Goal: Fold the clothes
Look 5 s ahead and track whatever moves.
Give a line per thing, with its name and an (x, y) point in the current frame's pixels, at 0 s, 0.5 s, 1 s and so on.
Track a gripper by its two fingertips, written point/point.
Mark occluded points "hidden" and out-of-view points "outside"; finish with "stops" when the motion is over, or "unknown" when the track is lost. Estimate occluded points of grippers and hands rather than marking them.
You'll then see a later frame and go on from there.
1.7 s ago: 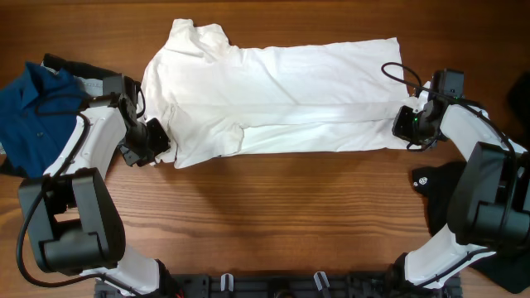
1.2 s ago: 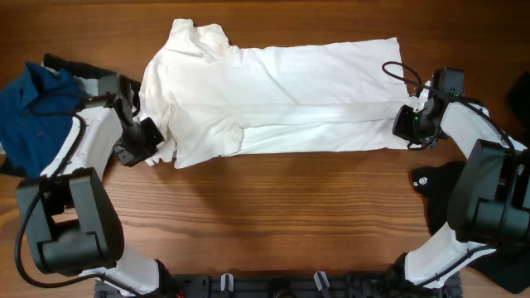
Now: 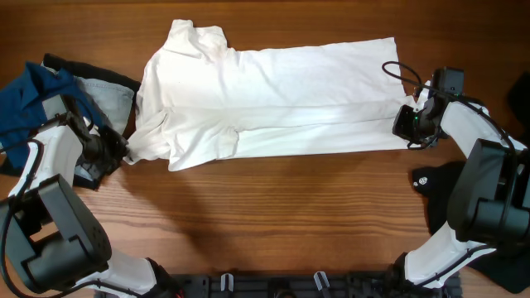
white t-shirt with black print: (267, 101) (267, 101) (267, 101) (267, 101) (269, 102) (275, 115) stops
robot's left gripper: (121, 162)/(127, 154) (177, 147)/(177, 146) (173, 113)/(173, 113) (163, 117)/(173, 110) (170, 145)/(181, 140) (165, 182)/(175, 176) (169, 143)/(182, 136) (187, 143)/(200, 137) stops
robot's right gripper: (397, 133)/(399, 134) (397, 133)/(399, 134) (397, 133)/(399, 134) (397, 133)/(399, 134) (396, 147)/(400, 149) (410, 161)/(414, 164) (418, 136)/(426, 142) (417, 136)/(417, 136) (411, 110)/(413, 113) (423, 137)/(429, 142) (427, 141)/(427, 141)

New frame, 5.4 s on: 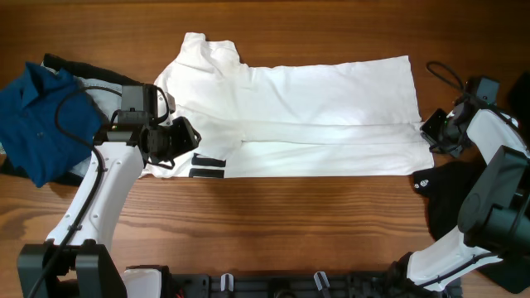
robot's left gripper: (185, 143)/(199, 137) (185, 144)/(198, 138) (185, 144)/(199, 138) (185, 144)/(199, 138) (185, 145)/(198, 139) (208, 152)/(226, 149) (223, 136)/(237, 138) (230, 138)/(244, 141) (236, 131)/(236, 131) (224, 115)/(231, 115) (215, 144)/(227, 143)
robot's right gripper: (424, 137)/(431, 143) (426, 137)/(429, 140) (425, 138)/(426, 139) (423, 119)/(423, 119) (418, 116)/(421, 119) (421, 119)/(424, 122) (422, 121)/(425, 124) (422, 121)/(425, 124) (424, 122)/(427, 124) (427, 119)/(433, 125) (410, 141)/(416, 146)

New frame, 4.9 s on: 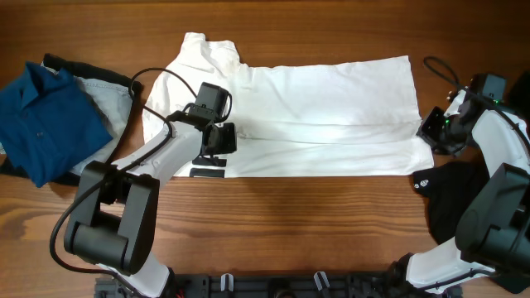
white t-shirt with black print: (277, 118) (278, 118) (281, 136) stops
robot's left gripper: (217, 143)/(229, 142) (205, 165)/(220, 162) (201, 191)/(215, 187) (159, 78)/(186, 67) (177, 67)/(197, 60) (188, 72)/(188, 72) (186, 64)/(186, 64) (187, 72)/(187, 72) (189, 76)/(189, 76) (189, 77)/(189, 77) (191, 71)/(191, 71)
robot's right gripper: (416, 136)/(422, 141) (403, 154)/(411, 159) (420, 173)/(427, 179) (421, 122)/(436, 134) (416, 121)/(431, 134) (417, 122)/(430, 133) (416, 126)/(427, 134) (416, 118)/(427, 126) (404, 65)/(421, 71) (401, 69)/(414, 73) (412, 79)/(412, 79)

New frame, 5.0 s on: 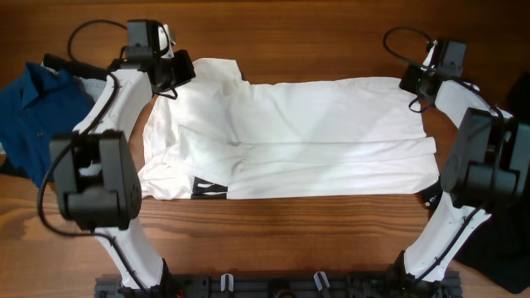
white t-shirt with black print: (281, 136) (282, 140) (282, 140) (282, 140) (282, 140) (282, 140) (284, 143) (286, 151) stops
robot's left gripper: (191, 71)/(191, 71) (169, 82)/(169, 82) (169, 116)/(183, 107) (170, 112)/(183, 103) (175, 107)/(178, 105) (175, 111)/(180, 108) (176, 104)/(176, 104) (148, 115)/(148, 115) (141, 142)/(156, 130) (160, 160)/(173, 147) (168, 153)/(178, 142)
robot's right gripper: (412, 79)/(412, 79) (435, 92)/(435, 92) (435, 92)/(435, 92) (435, 92)/(435, 92) (435, 92)/(435, 92) (435, 92)/(435, 93) (435, 92)/(435, 93) (432, 103)/(432, 103) (434, 111)/(434, 112) stops

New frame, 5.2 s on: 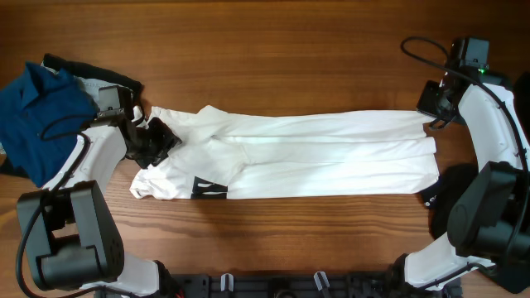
robot's left gripper: (170, 151)/(179, 141) (169, 154)/(178, 144) (168, 151)/(176, 142) (170, 147)/(173, 143) (175, 147)/(179, 143) (172, 147)/(176, 142) (175, 147)/(179, 142) (175, 140)/(175, 140) (151, 133)/(151, 133) (153, 167)/(153, 167) (151, 154)/(152, 153)
robot's right gripper: (434, 111)/(435, 111) (434, 111)/(435, 111) (434, 111)/(435, 111) (434, 111)/(435, 111) (434, 111)/(435, 111) (434, 111)/(435, 111) (434, 112)/(435, 112) (434, 114)/(434, 114) (441, 132)/(441, 132) (441, 137)/(441, 138) (442, 143)/(446, 145)

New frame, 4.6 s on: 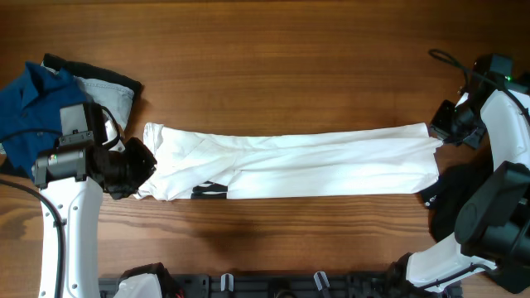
white t-shirt with black print: (287, 164) (287, 164) (287, 164) (281, 164) (275, 164) (274, 164) (293, 159) (273, 161) (262, 162) stops
robot's left gripper: (153, 168)/(153, 168) (150, 149)/(154, 146) (150, 123)/(156, 120) (128, 143)/(130, 141) (121, 137)/(142, 118) (130, 149)/(150, 131) (133, 153)/(153, 135) stops
robot's right gripper: (441, 138)/(441, 139) (442, 143)/(445, 145) (431, 140)/(434, 142) (430, 140)/(434, 142) (406, 145)/(430, 154) (404, 158)/(407, 159) (436, 133)/(436, 133) (357, 129)/(358, 130) (318, 139)/(320, 139) (307, 131)/(318, 131) (305, 148)/(305, 148)

